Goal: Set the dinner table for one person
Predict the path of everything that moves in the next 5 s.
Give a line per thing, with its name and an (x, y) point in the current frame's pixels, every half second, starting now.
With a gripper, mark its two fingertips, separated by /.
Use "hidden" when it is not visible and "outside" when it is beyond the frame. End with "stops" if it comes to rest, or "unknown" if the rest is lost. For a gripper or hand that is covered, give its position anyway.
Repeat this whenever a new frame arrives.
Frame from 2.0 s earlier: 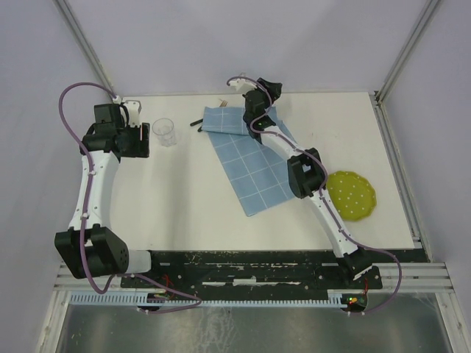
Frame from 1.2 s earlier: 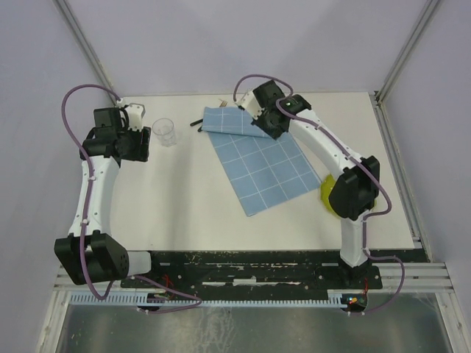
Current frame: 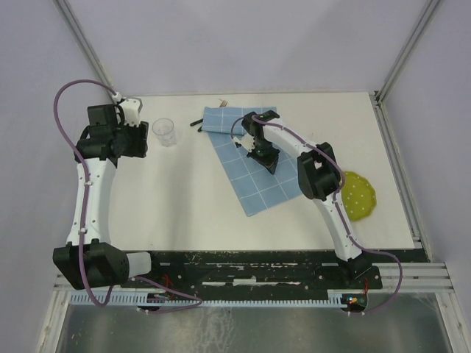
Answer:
blue checked placemat: (257, 157) (255, 166) (251, 175) (248, 185) (245, 193) (245, 193) (245, 193) (245, 193) (245, 193) (246, 194) (246, 196)
robot's left gripper: (129, 145)/(146, 148) (127, 140)/(144, 143) (128, 140)/(145, 143) (126, 137)/(145, 141) (124, 136)/(143, 140) (120, 135)/(140, 140) (120, 133)/(139, 138) (121, 133)/(141, 138) (121, 133)/(141, 138) (124, 131)/(143, 136) (128, 131)/(146, 136)
robot's right gripper: (273, 173)/(273, 173) (269, 184)/(269, 184) (243, 219)/(243, 219) (239, 194)/(241, 189) (266, 137)/(274, 128) (269, 148)/(275, 141) (278, 150)/(285, 144) (280, 155)/(284, 152) (284, 154)/(284, 154) (283, 151)/(283, 151) (275, 162)/(275, 162)

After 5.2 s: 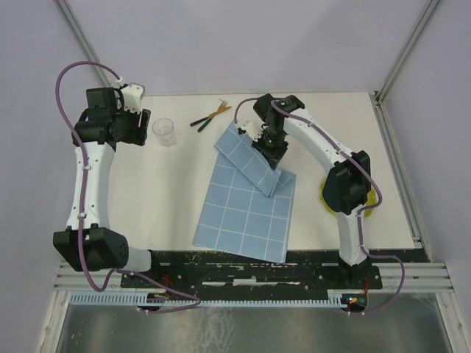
blue checked placemat: (247, 197) (252, 204) (257, 209) (256, 211) (256, 213) (255, 217) (254, 224) (254, 228) stops
robot's left gripper: (127, 130)/(146, 136) (126, 129)/(145, 134) (127, 131)/(146, 137) (129, 130)/(147, 135) (134, 129)/(152, 135) (135, 128)/(153, 134) (136, 128)/(154, 134) (136, 127)/(154, 134) (136, 127)/(154, 134) (135, 127)/(153, 134) (131, 124)/(149, 131)
robot's right gripper: (273, 168)/(273, 168) (271, 178)/(271, 178) (279, 174)/(279, 174) (271, 179)/(271, 179) (269, 193)/(269, 193) (268, 212)/(268, 212) (271, 229)/(271, 229) (268, 242)/(268, 242) (271, 255)/(268, 245) (268, 201)/(268, 201) (264, 198)/(264, 198)

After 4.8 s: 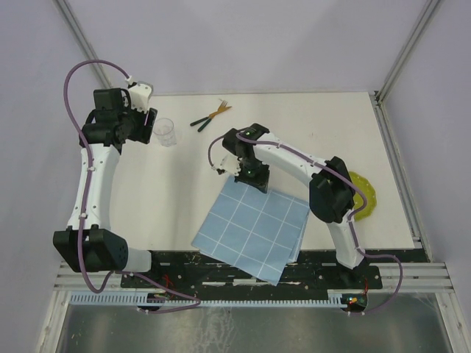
blue checked placemat: (252, 231) (252, 231) (252, 231) (253, 207) (255, 189) stops
robot's left gripper: (132, 125)/(150, 132) (130, 124)/(148, 131) (126, 123)/(145, 130) (124, 124)/(143, 130) (124, 123)/(143, 129) (143, 132)/(160, 141) (159, 151)/(173, 161) (170, 166)/(178, 172) (184, 178)/(192, 182) (189, 180)/(200, 186) (195, 182)/(209, 189)
robot's right gripper: (264, 192)/(264, 192) (268, 209)/(268, 209) (268, 212)/(268, 212) (262, 180)/(262, 180) (261, 157)/(261, 157) (285, 155)/(285, 155) (302, 204)/(302, 204) (309, 203)/(309, 203) (314, 203)/(314, 203) (318, 196)/(318, 196) (320, 197)/(320, 197)

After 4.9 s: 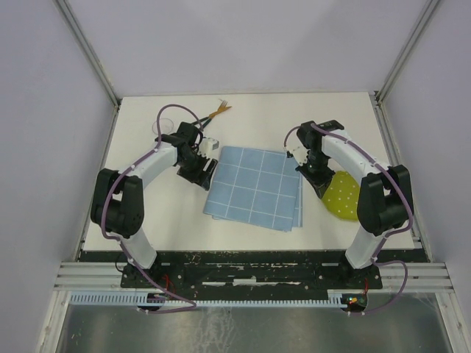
robot's left gripper: (195, 182)/(209, 188) (200, 189)/(213, 194) (203, 200)/(215, 203) (209, 203)/(219, 205) (212, 203)/(217, 205) (215, 197)/(216, 197) (221, 200)/(221, 200) (226, 198)/(226, 198) (231, 190)/(231, 190) (243, 175)/(243, 175) (246, 173)/(246, 173)
robot's right gripper: (320, 197)/(320, 197) (320, 197)/(320, 197) (323, 197)/(323, 197) (325, 197)/(325, 197) (326, 197)/(326, 197) (327, 197)/(327, 197) (327, 198)/(327, 198) (328, 199)/(328, 199) (329, 201)/(329, 201) (331, 203)/(331, 203) (329, 198)/(329, 198)

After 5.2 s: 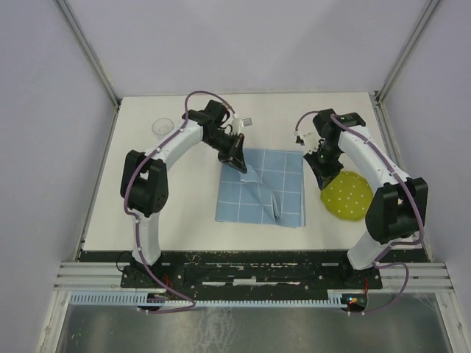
blue checked placemat: (262, 187) (262, 187) (262, 186) (261, 186) (261, 186) (261, 187) (262, 186) (264, 183) (266, 180) (270, 169) (275, 158)
robot's left gripper: (246, 171)/(246, 171) (248, 164)/(248, 164) (245, 163)/(245, 163) (243, 160)/(243, 160) (242, 158)/(242, 158) (242, 158)/(242, 158) (242, 159)/(242, 159) (226, 156)/(235, 157) (189, 145)/(199, 146) (179, 154)/(190, 156) (178, 164)/(188, 166)
robot's right gripper: (321, 188)/(321, 188) (292, 190)/(298, 185) (271, 186)/(278, 180) (272, 180)/(272, 180) (277, 185)/(283, 180) (273, 187)/(279, 182) (271, 186)/(271, 186) (282, 163)/(282, 163) (293, 144)/(293, 144) (299, 108)/(299, 108) (305, 85)/(305, 85)

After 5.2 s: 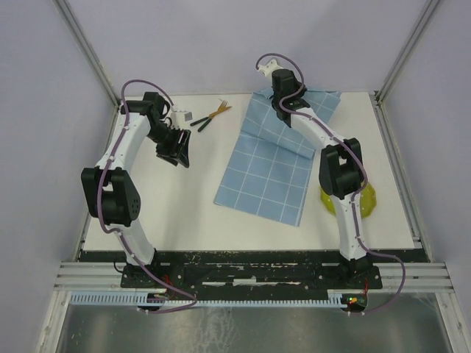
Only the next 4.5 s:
blue checked placemat: (276, 155) (276, 155) (275, 154) (274, 154) (274, 154) (274, 154) (274, 154) (276, 162) (277, 170) (277, 175)
robot's left gripper: (178, 164)/(188, 166) (178, 173)/(188, 174) (179, 171)/(189, 172) (176, 164)/(186, 167) (167, 162)/(178, 165) (165, 161)/(176, 165) (165, 162)/(176, 165) (166, 165)/(176, 168) (169, 165)/(179, 168) (165, 161)/(175, 165)
robot's right gripper: (304, 84)/(304, 84) (307, 83)/(307, 83) (311, 97)/(324, 88) (277, 132)/(288, 118) (282, 157)/(282, 157) (278, 160)/(278, 160) (280, 166)/(280, 166) (281, 173)/(281, 173) (283, 189)/(283, 189) (283, 186)/(283, 186)

